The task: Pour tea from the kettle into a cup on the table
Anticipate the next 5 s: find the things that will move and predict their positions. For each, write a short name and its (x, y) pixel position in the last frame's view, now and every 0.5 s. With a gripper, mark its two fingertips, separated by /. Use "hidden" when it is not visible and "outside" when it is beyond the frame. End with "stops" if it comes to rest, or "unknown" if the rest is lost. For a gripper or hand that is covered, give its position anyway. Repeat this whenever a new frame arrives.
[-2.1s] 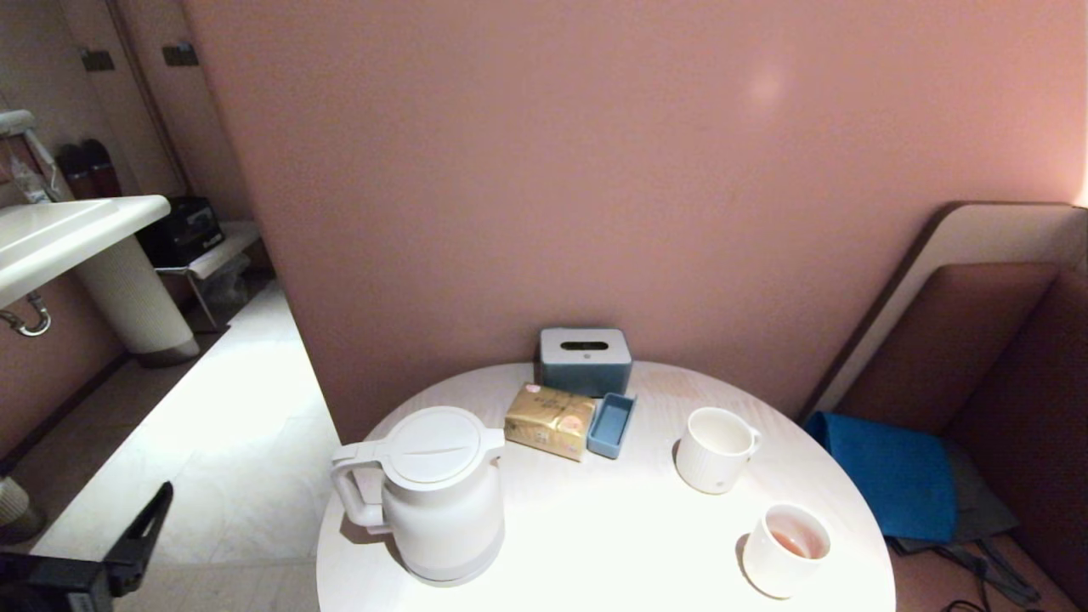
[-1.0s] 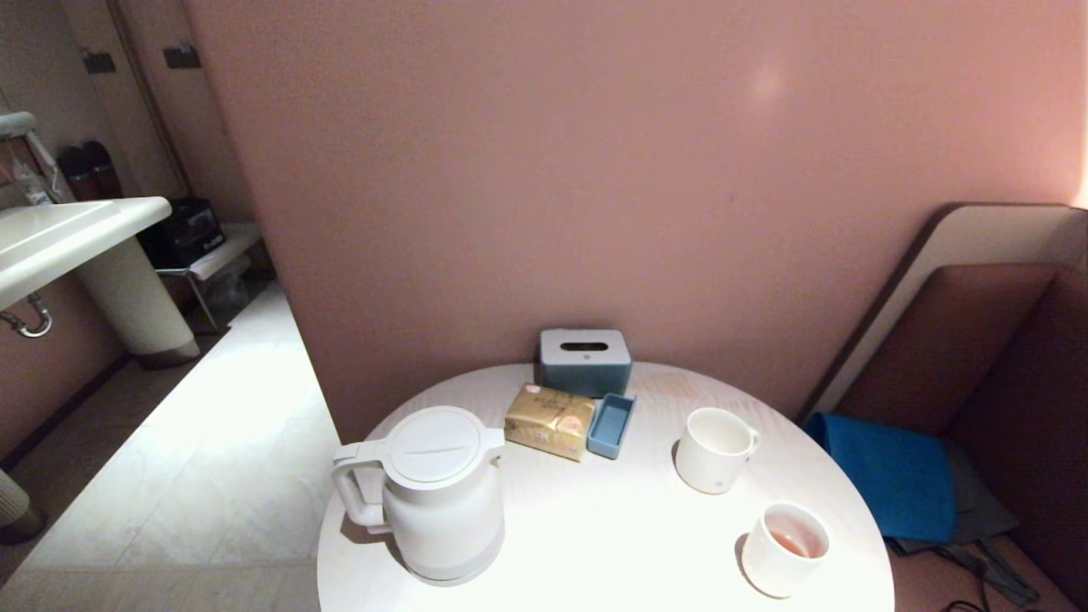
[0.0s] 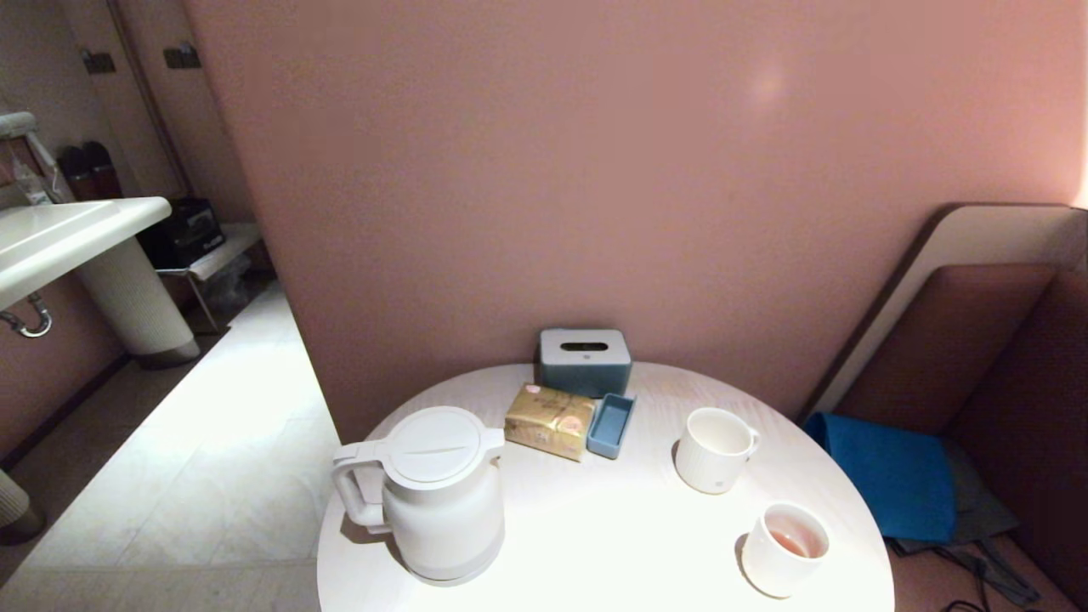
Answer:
white cup: (785, 551) (785, 551) (785, 551) (785, 551) (785, 551) (785, 551) (785, 551) (785, 551) (785, 551) (793, 540) (809, 517)
robot's right gripper: outside outside outside outside outside outside outside outside (1041, 510)/(1043, 509) (1033, 522)/(1036, 521) (1039, 524)/(1041, 522)

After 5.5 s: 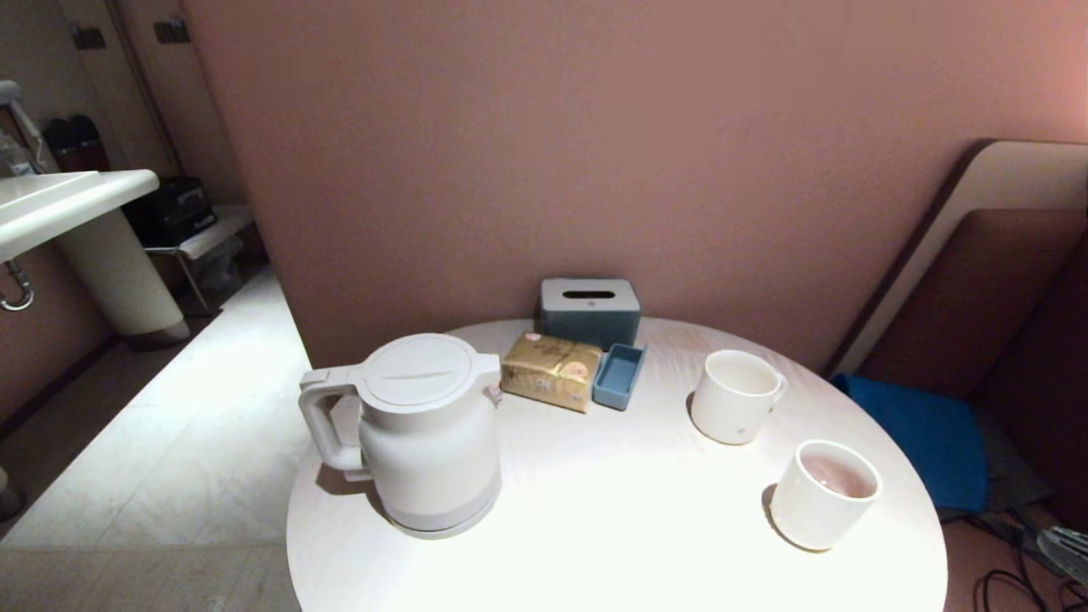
robot's right gripper: (1038, 531)/(1041, 529) (1033, 593)/(1036, 592) outside (918, 573)/(920, 572) (891, 591)/(935, 573) (843, 550)/(906, 527) (810, 518)/(876, 495) (795, 514)/(859, 493) (789, 502)/(853, 483) (786, 493)/(850, 475) (783, 483)/(847, 467)

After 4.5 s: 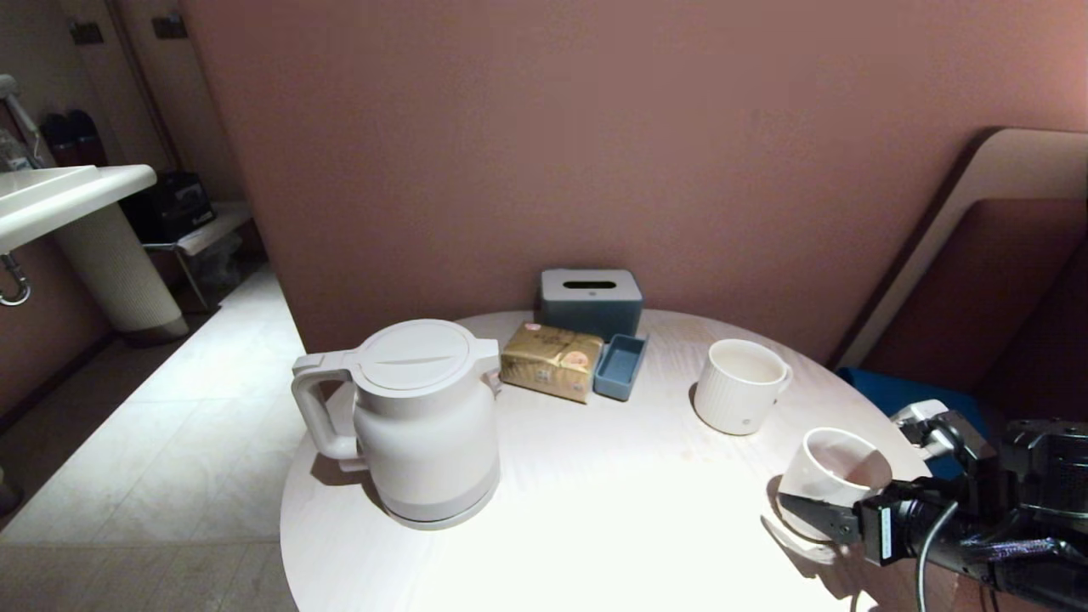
white cup: (831, 485) (831, 485) (831, 483) (831, 481) (831, 481) (837, 472) (843, 462) (850, 451) (854, 411) (859, 370) (861, 332)
robot's right gripper: (786, 493)/(850, 475) (783, 483)/(847, 466) (782, 481)/(846, 465) (781, 480)/(845, 464) (783, 480)/(849, 464) (783, 480)/(849, 465) (793, 477)/(839, 466) (803, 455)/(850, 445) (837, 402)/(889, 397) (845, 354)/(902, 338) (824, 342)/(875, 321)

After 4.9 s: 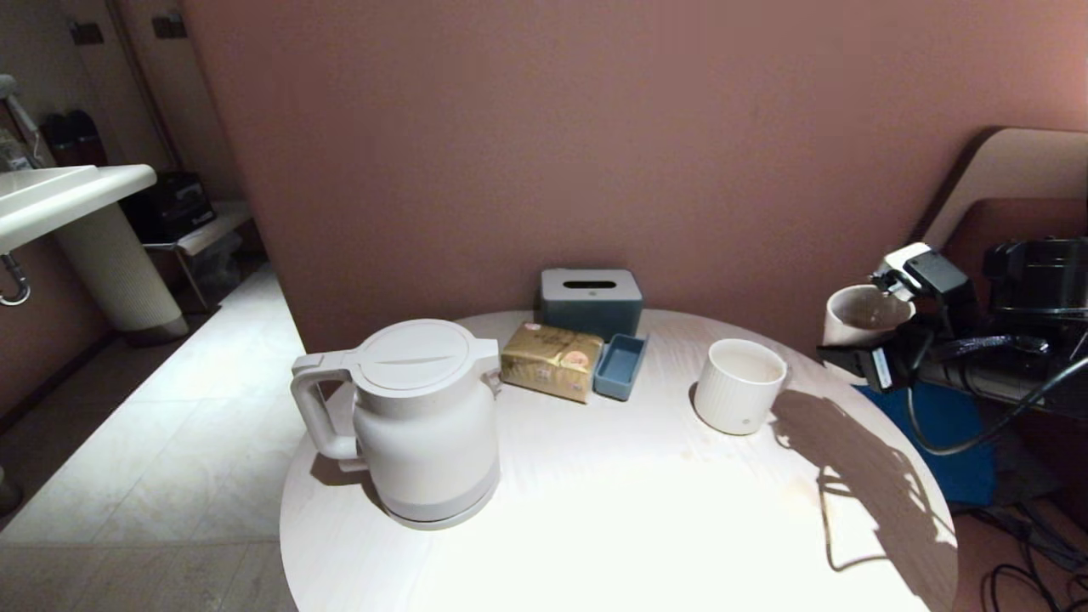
white cup: (864, 333) (845, 328) (827, 322) (812, 315) (806, 312) (799, 309) (788, 304) stops
robot's right gripper: (827, 344)/(879, 323) (809, 344)/(854, 315) (802, 344)/(842, 310) (790, 332)/(826, 294) (793, 328)/(822, 283) (794, 326)/(817, 279) (781, 318)/(799, 270) (783, 302)/(799, 252) stops

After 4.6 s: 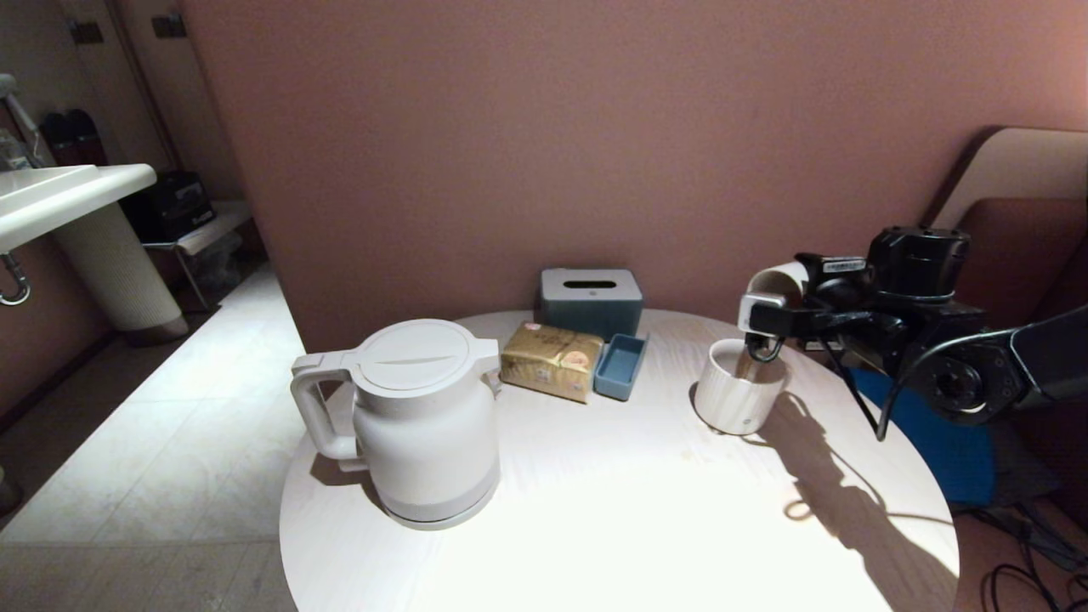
white cup: (789, 297) (785, 297) (781, 297) (787, 299) (795, 301) (815, 337) (849, 411) (884, 485) (865, 490) (838, 481) (830, 480)
robot's right gripper: (791, 306)/(801, 256) (789, 306)/(795, 257) (786, 303)/(789, 255) (781, 304)/(782, 258) (775, 306)/(799, 258) (780, 337)/(826, 300) (793, 392)/(846, 384) (830, 490)/(885, 479) (815, 504)/(868, 489) (788, 482)/(839, 468) (779, 485)/(830, 471)

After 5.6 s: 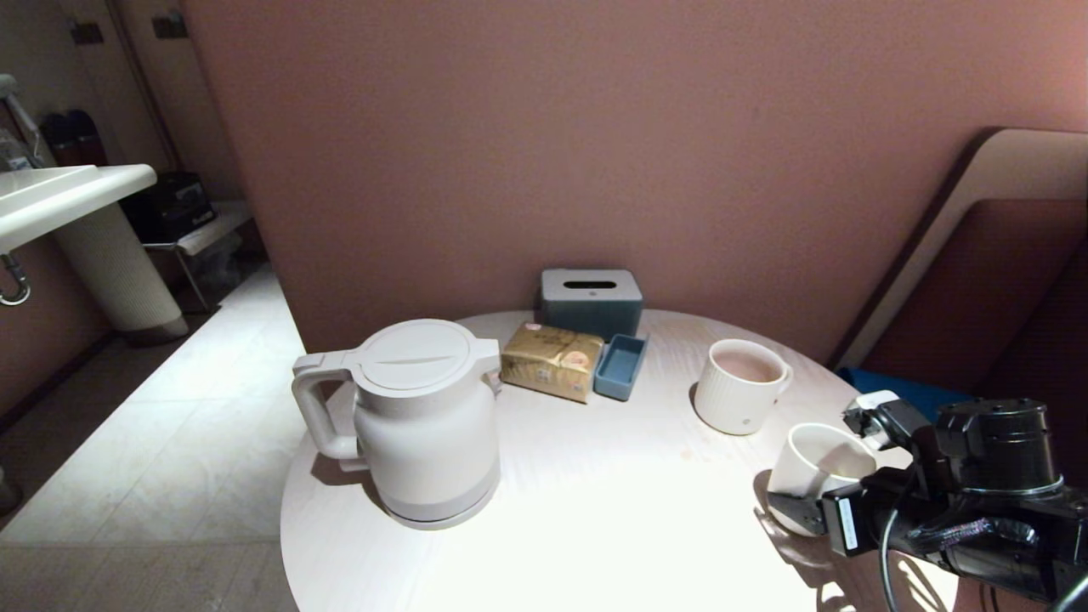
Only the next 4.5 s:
robot's right gripper: (774, 491)/(836, 475) (795, 509)/(868, 487) (882, 548)/(970, 519) outside outside outside outside outside outside outside

